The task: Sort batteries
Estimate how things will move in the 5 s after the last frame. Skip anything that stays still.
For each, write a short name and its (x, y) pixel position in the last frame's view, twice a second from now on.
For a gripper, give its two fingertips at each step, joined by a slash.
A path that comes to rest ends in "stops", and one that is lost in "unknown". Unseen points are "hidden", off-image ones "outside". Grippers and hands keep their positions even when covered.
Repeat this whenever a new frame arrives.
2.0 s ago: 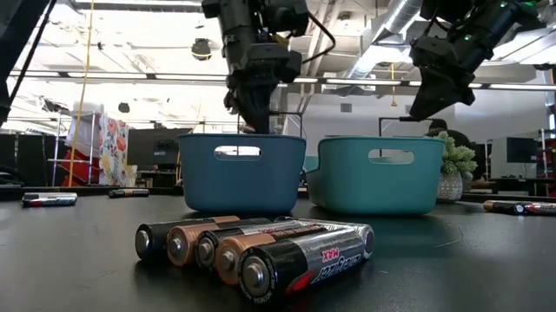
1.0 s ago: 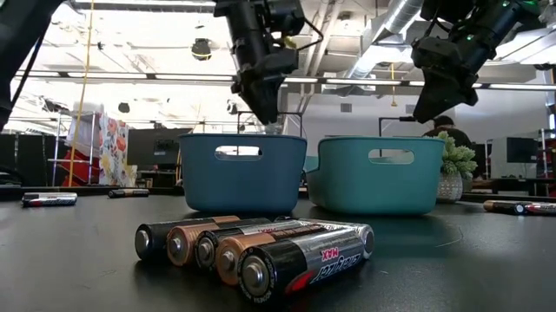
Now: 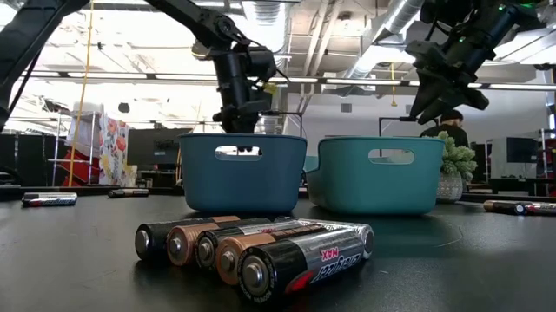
left gripper: (241, 163)/(248, 165) (244, 182)/(251, 184) (247, 196)/(253, 198) (251, 198)/(255, 199) (259, 183)/(262, 184) (278, 148)/(283, 147) (319, 118)/(325, 115) (351, 98)/(357, 93) (346, 113)/(355, 107) (342, 129)/(352, 121) (295, 156)/(307, 153)

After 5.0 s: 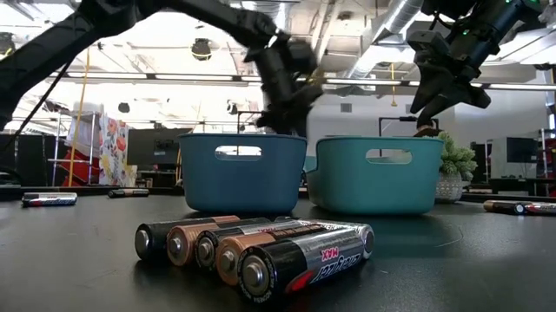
left gripper: (295, 156)/(307, 153) (275, 187)/(284, 187) (264, 195)/(273, 196) (263, 198)/(268, 199) (261, 197)/(266, 198) (254, 157)/(259, 157) (252, 155)/(257, 156) (251, 165)/(257, 166) (250, 176)/(259, 177) (250, 182)/(262, 184) (253, 166)/(263, 167)

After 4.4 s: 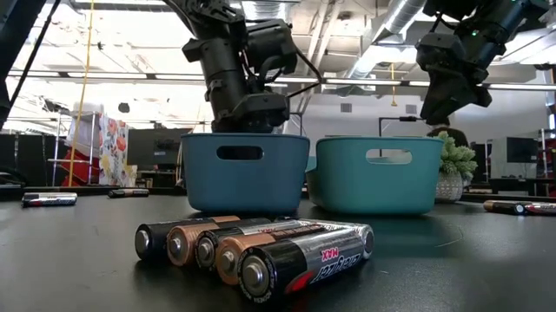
dark blue plastic basket: (245, 172) (245, 172) (245, 172) (245, 172) (245, 172) (245, 172) (232, 170) (215, 166) (198, 163) stops
left gripper: (249, 185)/(261, 187) (253, 169)/(263, 170) (256, 153)/(264, 153) (258, 142)/(265, 142) (256, 156)/(264, 157) (254, 171)/(263, 171) (253, 169)/(262, 170) (253, 163)/(261, 164) (253, 158)/(260, 158) (251, 165)/(259, 165) (244, 189)/(251, 190)

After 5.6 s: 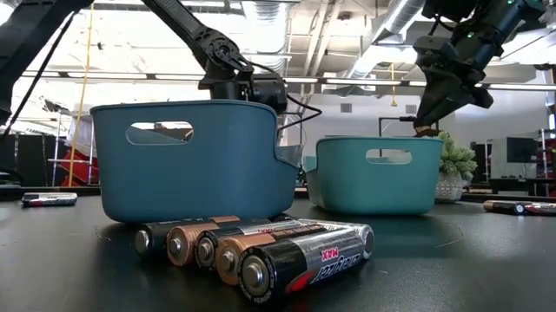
dark blue plastic basket: (195, 162) (195, 162) (195, 162) (195, 162) (195, 162) (195, 162) (195, 162) (195, 162) (195, 162) (205, 165) (223, 171)
silver and black battery: hidden hidden (298, 125) (341, 135) (375, 159) hidden hidden hidden hidden hidden hidden
left gripper: (237, 198)/(242, 199) (243, 185)/(248, 186) (288, 128)/(293, 127) (330, 139)/(336, 138) (362, 165)/(368, 163) (354, 186)/(367, 185) (352, 174)/(364, 172) (297, 135)/(304, 134) (268, 134)/(274, 134) (255, 151)/(261, 152) (242, 164)/(246, 165)
right gripper: (414, 125)/(417, 128) (413, 126)/(416, 129) (417, 118)/(425, 127) (419, 119)/(429, 130) (432, 133)/(438, 136) (447, 133)/(453, 136) (447, 133)/(453, 136) (447, 133)/(453, 136) (447, 133)/(453, 136) (442, 130)/(449, 135) (434, 127)/(441, 133)

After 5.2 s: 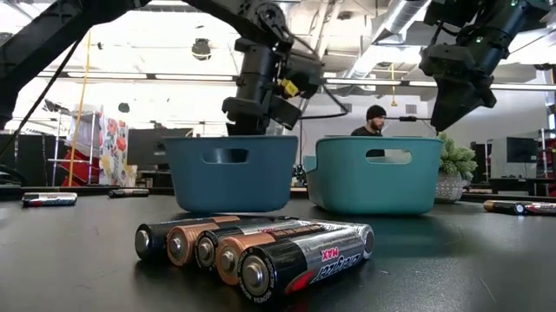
left gripper: (235, 170)/(240, 171) (240, 169)/(244, 170) (230, 173)/(235, 174) (228, 177)/(234, 178) (234, 179)/(240, 180) (231, 181)/(243, 183) (230, 181)/(244, 184) (231, 176)/(245, 179) (235, 164)/(243, 166) (241, 146)/(245, 147) (239, 104)/(244, 103)
right gripper: (431, 125)/(438, 132) (427, 126)/(437, 133) (427, 127)/(437, 133) (427, 127)/(436, 134) (427, 127)/(434, 135) (427, 127)/(434, 135) (427, 127)/(434, 135) (427, 127)/(434, 135) (427, 127)/(434, 135) (430, 128)/(436, 135) (441, 130)/(447, 136)

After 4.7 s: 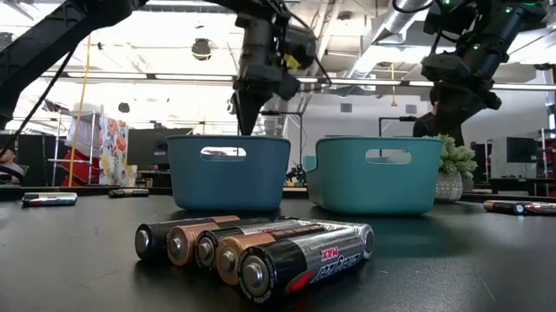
left gripper: (243, 139)/(248, 139) (237, 87)/(242, 86) (245, 81)/(251, 79) (202, 116)/(210, 114) (168, 147)/(177, 146) (148, 167)/(155, 168) (133, 181)/(139, 183) (131, 188)/(137, 190) (133, 189)/(138, 191) (132, 191)/(137, 193) (131, 194)/(136, 195)
right gripper: (433, 128)/(439, 135) (445, 131)/(452, 136) (451, 132)/(459, 137) (436, 125)/(445, 132) (427, 120)/(437, 129) stops

